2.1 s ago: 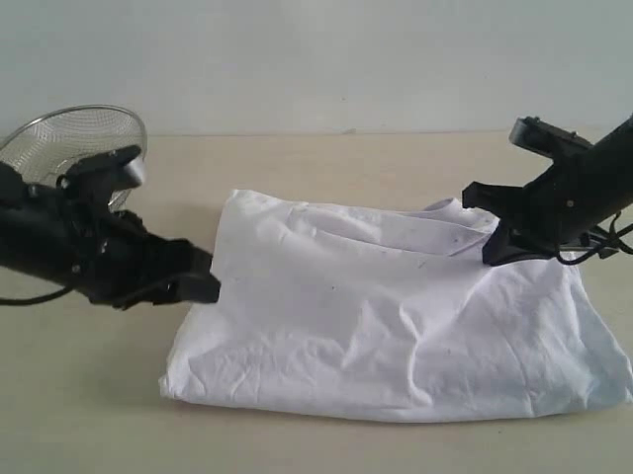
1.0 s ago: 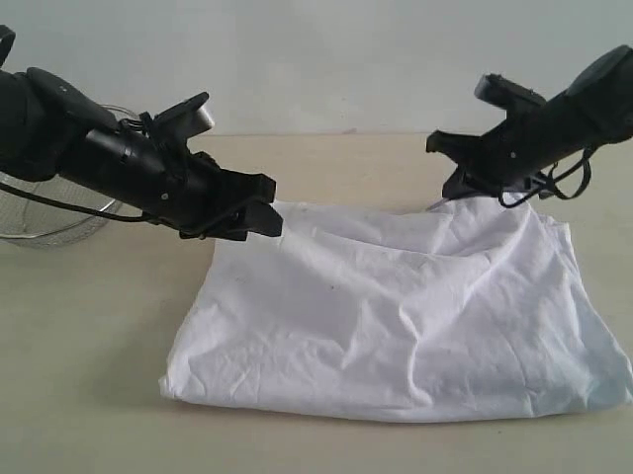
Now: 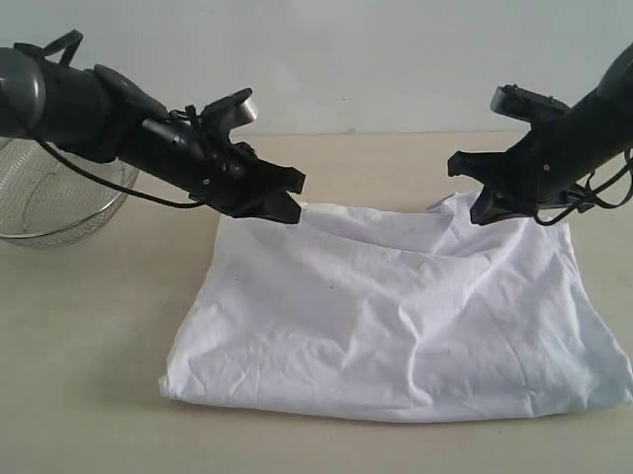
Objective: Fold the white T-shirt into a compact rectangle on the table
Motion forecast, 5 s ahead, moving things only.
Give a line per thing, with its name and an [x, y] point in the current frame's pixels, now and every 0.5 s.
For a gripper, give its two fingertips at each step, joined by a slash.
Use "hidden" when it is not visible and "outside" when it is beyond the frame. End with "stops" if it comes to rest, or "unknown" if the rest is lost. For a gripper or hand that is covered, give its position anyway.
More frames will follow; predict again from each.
white T-shirt: [397, 311] [396, 313] [396, 313] [396, 313] [396, 313] [396, 313] [396, 313] [397, 311] [402, 311] [425, 314] [429, 315]
robot's left gripper: [295, 217]/[299, 216] [290, 229]/[293, 229] [272, 236]/[275, 236] [265, 223]/[268, 223] [263, 226]/[266, 226] [249, 226]/[252, 226] [259, 224]/[261, 224] [263, 227]/[266, 227] [264, 230]/[267, 229] [273, 231]/[275, 230] [291, 284]/[294, 285]
robot's right gripper: [471, 217]/[472, 217] [479, 244]/[479, 244] [515, 255]/[515, 255] [459, 221]/[459, 221] [420, 221]/[420, 221] [431, 208]/[431, 208] [501, 262]/[501, 262] [520, 281]/[520, 281] [568, 316]/[568, 316] [589, 302]/[590, 302] [579, 297]/[579, 298]

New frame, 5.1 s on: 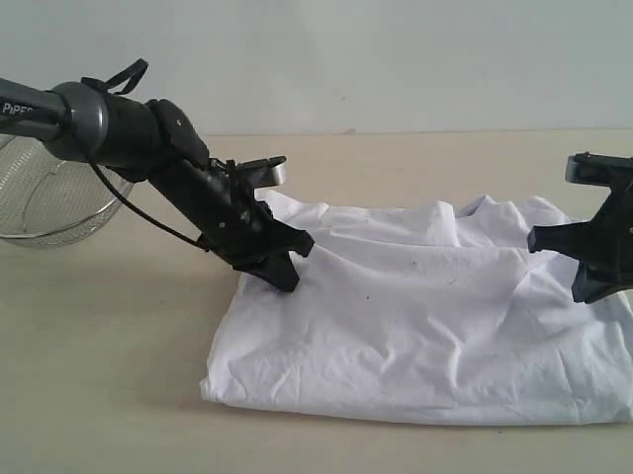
white T-shirt: [429, 315] [410, 314] [391, 312] [372, 311] stops
robot's left gripper: [290, 286]/[292, 286] [283, 292]/[286, 292] [245, 282]/[248, 282] [227, 280]/[230, 280] [226, 280]/[229, 280] [226, 280]/[229, 280] [218, 261]/[221, 261] [218, 228]/[221, 227] [208, 246]/[211, 246] [219, 233]/[222, 233] [218, 237]/[221, 237]
robot's right gripper: [577, 297]/[578, 297] [578, 260]/[578, 260] [577, 259]/[578, 259] [519, 233]/[519, 234] [501, 254]/[502, 254] [520, 254]/[520, 254] [530, 231]/[530, 231] [538, 196]/[538, 196] [569, 226]/[570, 226] [529, 260]/[593, 290] [549, 318]/[615, 339]

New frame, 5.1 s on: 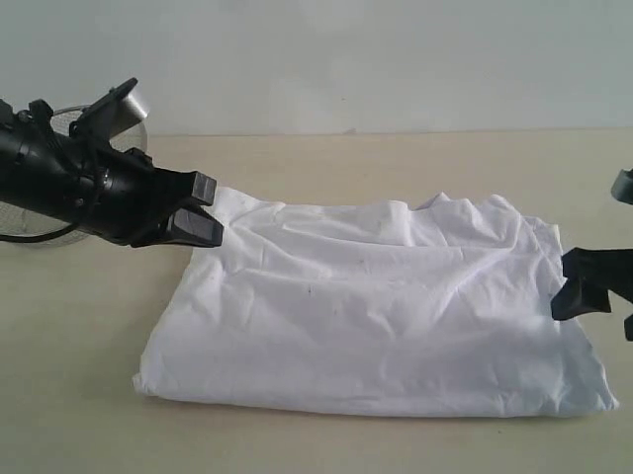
white T-shirt: [374, 308] [374, 308] [374, 308] [375, 309] [376, 311] [351, 302] [303, 294] [279, 292] [266, 294] [264, 300] [262, 304]
robot's left gripper: [218, 237]/[221, 237] [219, 240]/[222, 239] [219, 241]/[222, 240] [217, 237]/[220, 237] [217, 237]/[220, 236] [217, 237]/[220, 236] [217, 238]/[220, 238] [162, 204]/[166, 204] [120, 197]/[124, 197] [108, 189]/[112, 190] [108, 194]/[112, 195]
robot's right gripper: [552, 312]/[618, 333] [520, 307]/[577, 329] [533, 318]/[555, 328] [544, 319]/[545, 320] [539, 309]/[539, 309] [451, 262]/[452, 262] [337, 219]/[337, 219] [292, 220]/[292, 220] [199, 232]/[199, 232] [178, 251]/[211, 258] [168, 205]/[184, 208]

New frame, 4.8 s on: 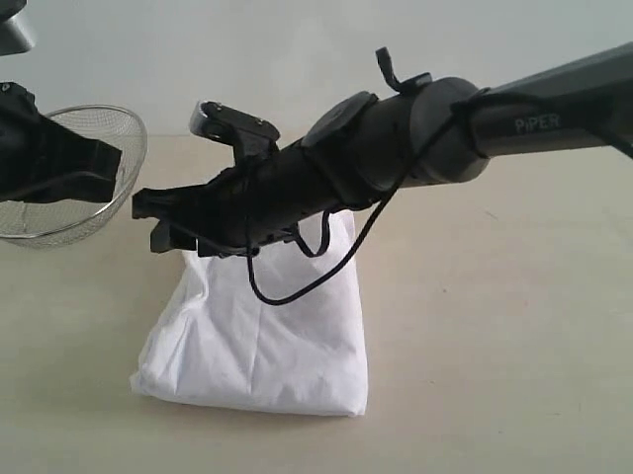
robot's left gripper: [108, 189]/[112, 190] [178, 212]/[181, 212] [251, 316]/[254, 317] [209, 312]/[212, 313] [153, 295]/[157, 295] [222, 204]/[225, 204] [238, 214]/[241, 214] [212, 179]/[214, 179] [256, 171]/[258, 171] [254, 196]/[256, 195] [209, 187]/[212, 187]
robot's right gripper: [151, 239]/[195, 247] [267, 190]/[267, 190] [299, 234]/[300, 234] [301, 236]/[302, 236] [302, 237]/[302, 237] [293, 212]/[293, 212] [289, 233]/[289, 233] [291, 238]/[292, 238] [292, 231]/[292, 231] [293, 231]/[293, 231] [297, 228]/[297, 228]

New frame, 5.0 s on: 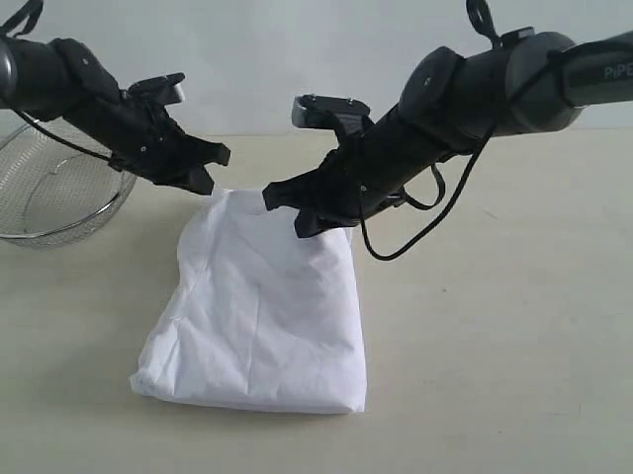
white T-shirt: [261, 304] [261, 304] [261, 304] [261, 304] [262, 303] [263, 302] [264, 300] [265, 296] [268, 293] stops
robot's left gripper: [209, 187]/[212, 187] [253, 159]/[255, 158] [252, 264]/[255, 264] [249, 298]/[252, 298] [249, 296]/[252, 296] [249, 296]/[252, 296] [250, 295]/[253, 295] [250, 296]/[253, 296] [249, 304]/[252, 304] stops
robot's right gripper: [297, 228]/[297, 228] [334, 240]/[334, 240] [342, 224]/[342, 224] [363, 215]/[364, 215] [347, 224]/[378, 214] [335, 240]/[361, 229] [354, 203]/[354, 203] [352, 169]/[352, 169] [316, 172]/[354, 160] [366, 120]/[367, 120] [343, 192]/[343, 192]

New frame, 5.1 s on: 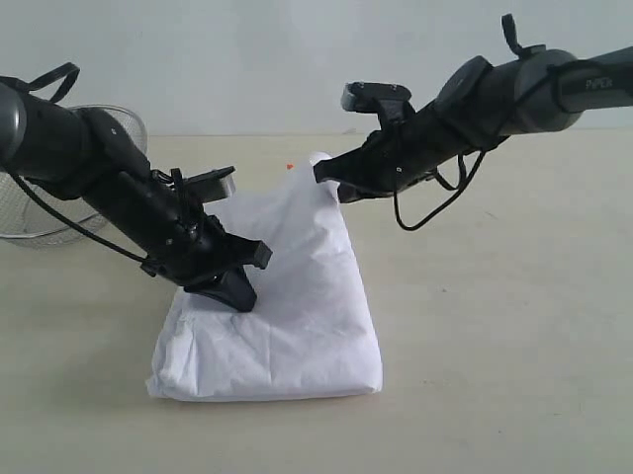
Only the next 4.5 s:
robot's right gripper: [341, 195]/[341, 195] [324, 216]/[324, 216] [333, 201]/[333, 201] [352, 172]/[352, 172] [282, 172]/[283, 172] [326, 262]/[326, 262] [336, 255]/[336, 255] [307, 209]/[308, 209] [324, 222]/[324, 222] [326, 216]/[326, 216]

